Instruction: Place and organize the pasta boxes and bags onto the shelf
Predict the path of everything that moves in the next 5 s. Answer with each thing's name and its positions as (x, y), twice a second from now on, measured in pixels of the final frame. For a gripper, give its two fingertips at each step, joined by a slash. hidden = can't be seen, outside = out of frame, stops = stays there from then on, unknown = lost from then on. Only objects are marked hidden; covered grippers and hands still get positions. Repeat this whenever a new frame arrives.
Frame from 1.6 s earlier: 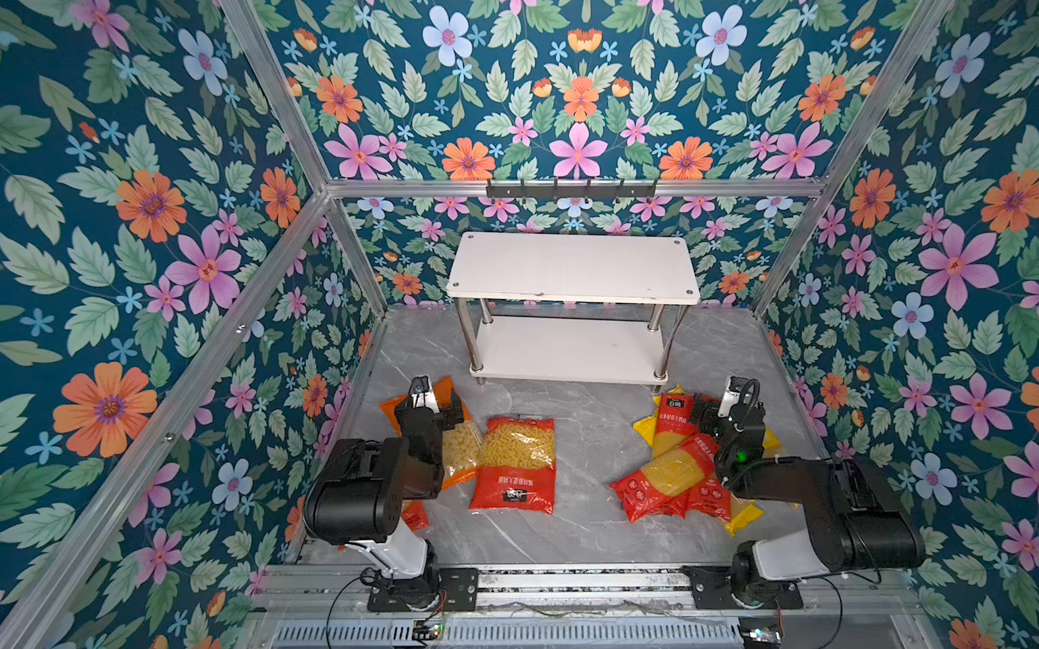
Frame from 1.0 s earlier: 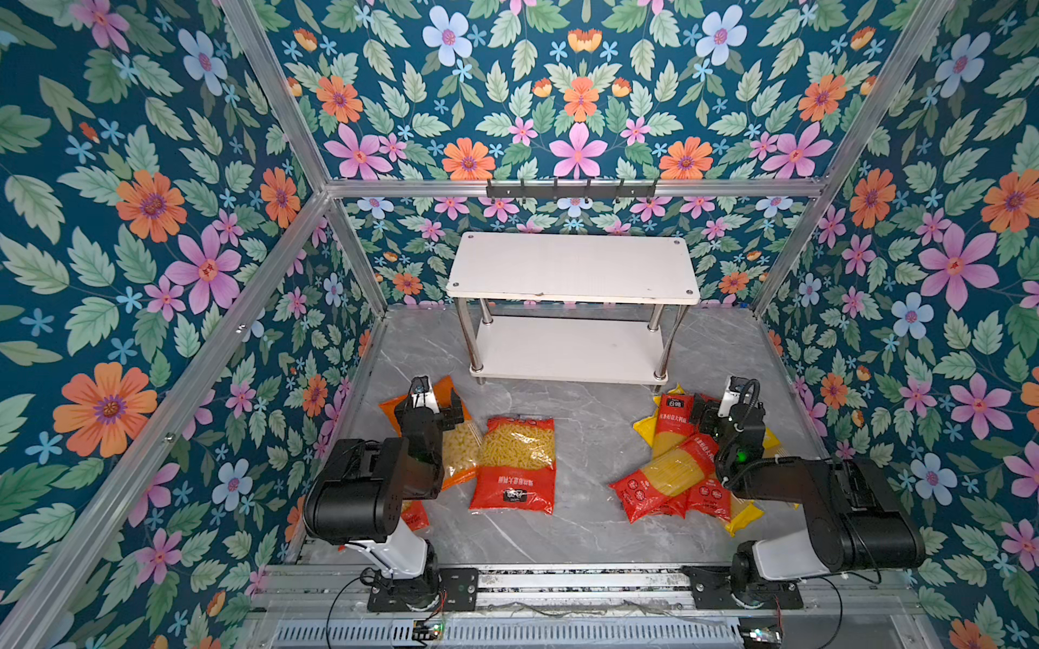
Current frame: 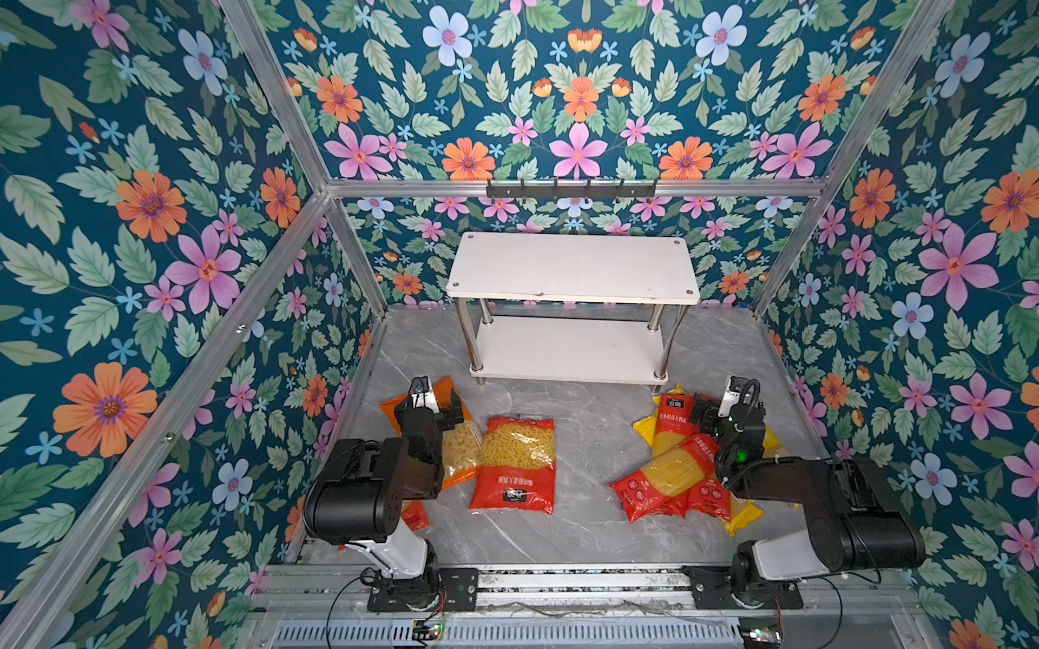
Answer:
robot's left gripper: (410, 396)/(449, 391) (397, 378)/(441, 364) (441, 401)/(469, 391) (470, 425)/(496, 417) (568, 420)/(594, 424) (633, 446)/(655, 454) (646, 468)/(664, 474) (650, 470)/(665, 473) (651, 470)/(662, 472) (657, 468)/(660, 469) (658, 461)/(662, 461)
robot's right gripper: (696, 396)/(736, 402) (705, 364)/(747, 379) (630, 422)/(658, 430) (592, 445)/(616, 451) (668, 445)/(697, 464) (679, 464)/(707, 488) (672, 435)/(694, 456) (667, 455)/(685, 472) (665, 455)/(682, 470) (666, 447)/(684, 463) (667, 434)/(684, 454)

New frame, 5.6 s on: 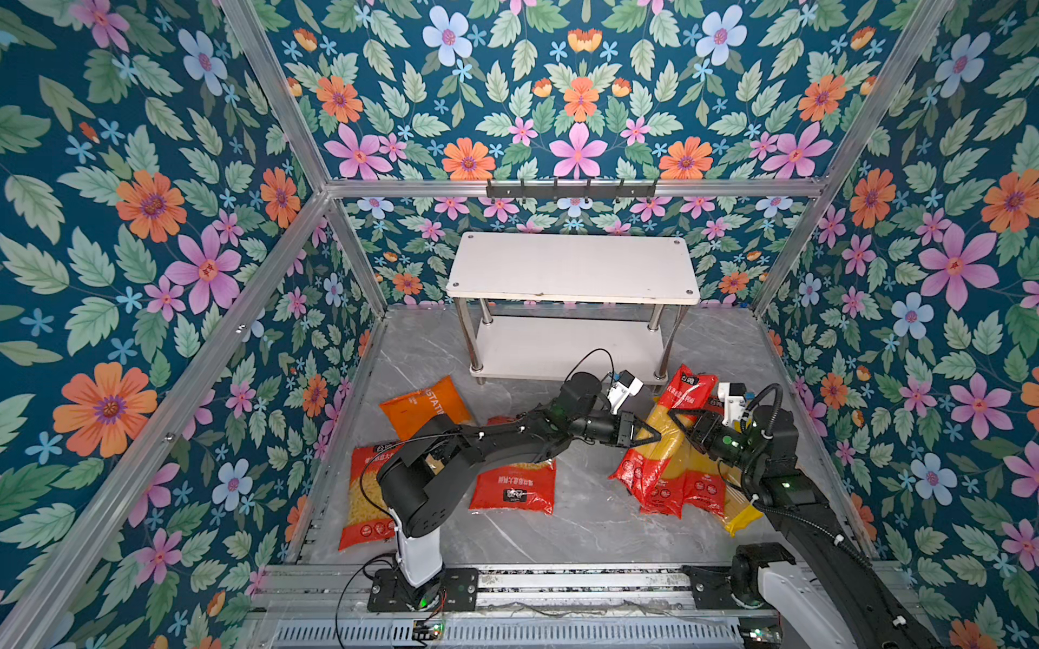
red spaghetti bag: (664, 432) (654, 407) (625, 359) (598, 330) (571, 302) (545, 282) (519, 273) (493, 265) (477, 260) stops
robot's left gripper: (659, 438)/(662, 438) (630, 412)/(637, 415) (621, 387)/(621, 388) (576, 317)/(578, 314) (567, 310)/(569, 307) (512, 298)/(517, 286) (423, 293)/(437, 280) (422, 301)/(437, 289) (423, 301)/(439, 289) (557, 350)/(579, 356) (616, 436)/(636, 445)
robot's right gripper: (668, 412)/(671, 417) (658, 382)/(659, 384) (635, 333)/(633, 335) (604, 338)/(608, 344) (568, 338)/(574, 342) (558, 318)/(559, 319) (500, 303)/(502, 305) (478, 290)/(479, 293) (477, 289)/(488, 307) (571, 369)/(585, 381) (668, 442)/(690, 457)

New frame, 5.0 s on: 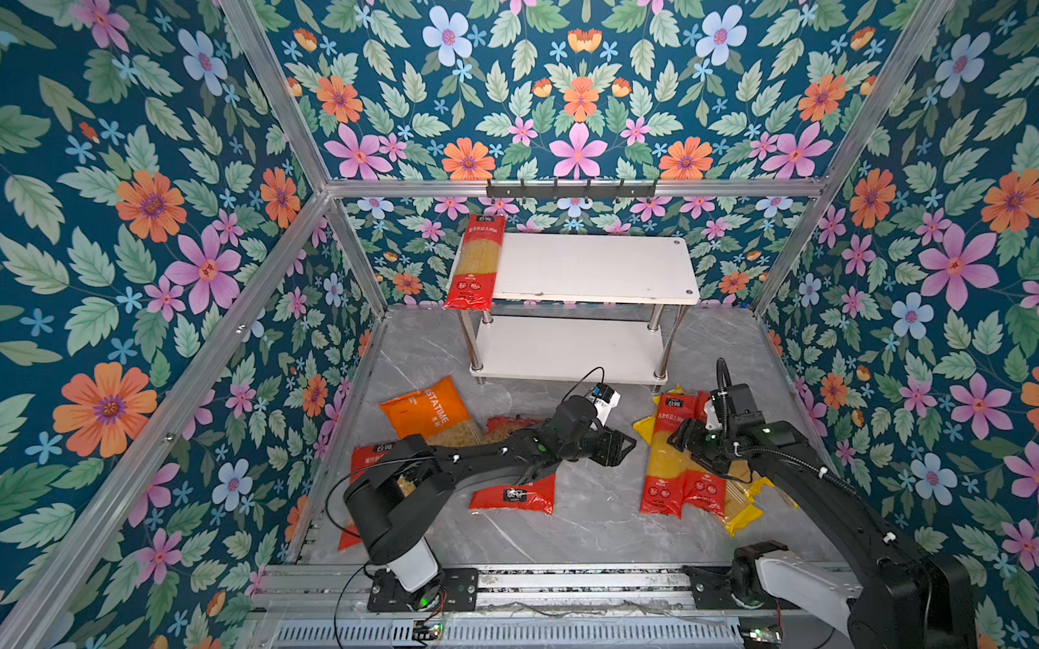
red spaghetti bag: (669, 453) (664, 453) (659, 453) (657, 452) (654, 451) (649, 443) (638, 400) (624, 341) (604, 311) (590, 288) (582, 279)
red spaghetti bag: (708, 453) (705, 450) (701, 448) (697, 444) (693, 440) stops
robot's left gripper: (616, 436)/(636, 445) (630, 453)/(647, 458) (634, 455)/(649, 459) (637, 455)/(649, 458) (639, 456)/(649, 459) (630, 441)/(643, 446) (599, 409)/(614, 420) (604, 369)/(612, 379) (602, 344)/(603, 345) (587, 318)/(588, 316) (581, 317)/(585, 312)
robot's right gripper: (668, 442)/(690, 457) (660, 449)/(682, 464) (660, 443)/(682, 458) (647, 432)/(662, 446) (651, 440)/(657, 446) (652, 437)/(654, 439) (642, 403)/(644, 403) (628, 324)/(628, 324) (616, 293)/(615, 296) (608, 333)/(613, 343) (593, 326)/(595, 329)

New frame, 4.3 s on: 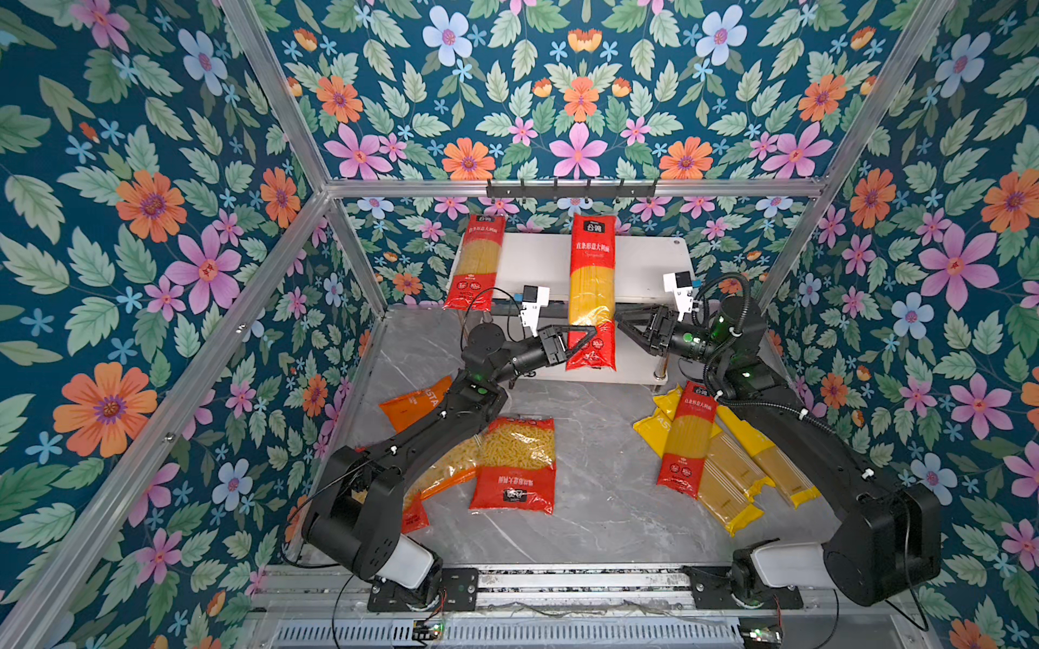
red spaghetti bag: (593, 292) (585, 283) (578, 273) (553, 265) (524, 261) stops
robot's left gripper: (593, 329)/(595, 328) (586, 317)/(588, 314) (566, 333)/(572, 327) (537, 393)/(550, 394) (537, 394)/(551, 396) (539, 392)/(553, 394) (558, 404)/(573, 409) (604, 422)/(621, 430) (648, 429)/(665, 434) (668, 436)/(682, 440) (671, 437)/(682, 440)
robot's right gripper: (616, 314)/(619, 323) (595, 328)/(600, 336) (594, 315)/(594, 317) (550, 292)/(552, 294) (528, 288)/(529, 290) (526, 288)/(527, 290) (555, 325)/(565, 338) (668, 415)/(683, 431) (692, 432)/(712, 454) (682, 426)/(697, 444) (685, 431)/(689, 436)

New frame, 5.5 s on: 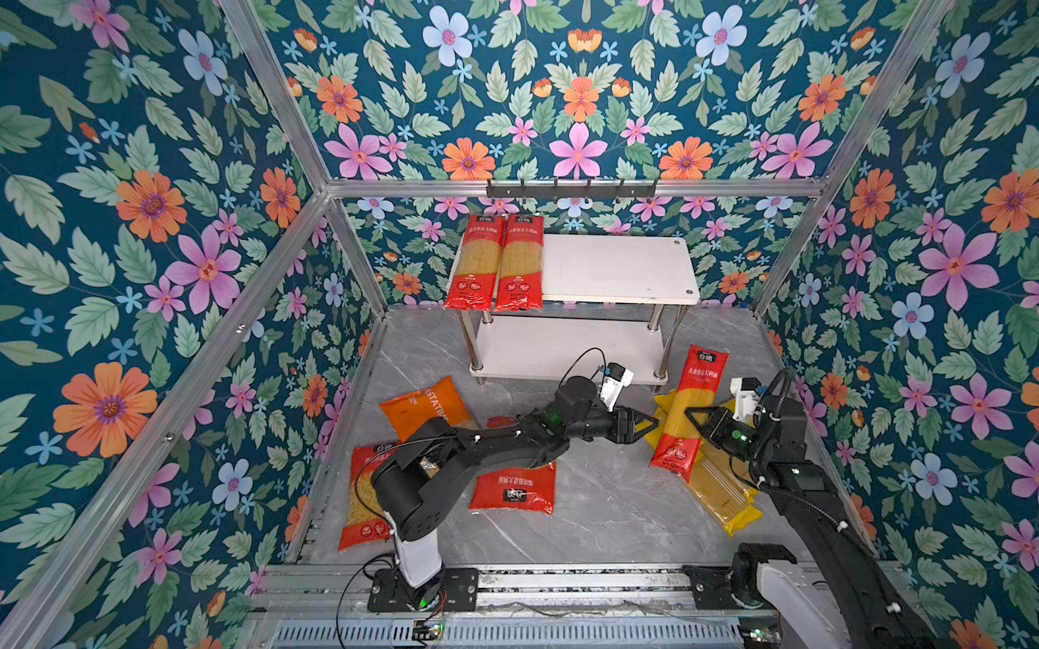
red spaghetti bag: (690, 410) (646, 367) (617, 343) (599, 318) (601, 315) (599, 298) (594, 264) (560, 260) stops
robot's left gripper: (644, 417)/(658, 423) (635, 394)/(648, 403) (624, 377)/(628, 380) (611, 349)/(614, 350) (612, 346)/(615, 346) (596, 334)/(603, 335) (568, 375)/(581, 380) (562, 392)/(579, 396) (564, 392)/(581, 397) (569, 395)/(587, 401) (591, 416)/(612, 426)
robot's right gripper: (685, 409)/(689, 412) (643, 373)/(646, 372) (621, 354)/(626, 352) (622, 377)/(627, 377) (614, 363)/(615, 364) (616, 340)/(616, 341) (597, 289)/(598, 291) (565, 284)/(566, 286) (561, 285)/(562, 287) (562, 289)/(569, 304) (598, 334)/(607, 350)

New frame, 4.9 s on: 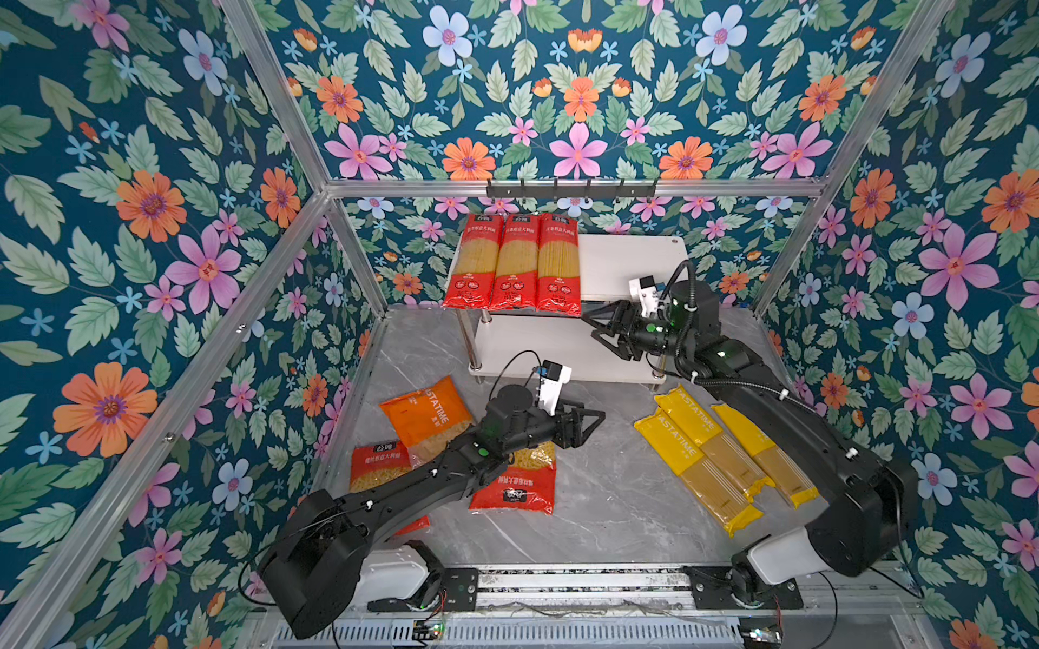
yellow spaghetti bag: (698, 471) (691, 469) (685, 466) (670, 463) (651, 458) (631, 461) (630, 462) (633, 460) (636, 436) (635, 403) (631, 376)
robot's left gripper: (585, 407)/(604, 416) (617, 440)/(638, 451) (614, 448)/(635, 457) (604, 450)/(626, 459) (605, 456)/(627, 461) (598, 453)/(618, 455) (616, 452)/(630, 453) (612, 459)/(626, 460) (605, 430)/(620, 436) (620, 412)/(630, 425) (628, 401)/(630, 405)
robot's right gripper: (585, 316)/(593, 332) (661, 415)/(680, 432) (673, 455)/(696, 470) (636, 433)/(654, 450) (654, 451)/(674, 468) (647, 451)/(663, 471) (638, 441)/(647, 452) (636, 442)/(637, 443) (642, 416)/(643, 416) (641, 386)/(641, 385) (639, 369)/(639, 368)

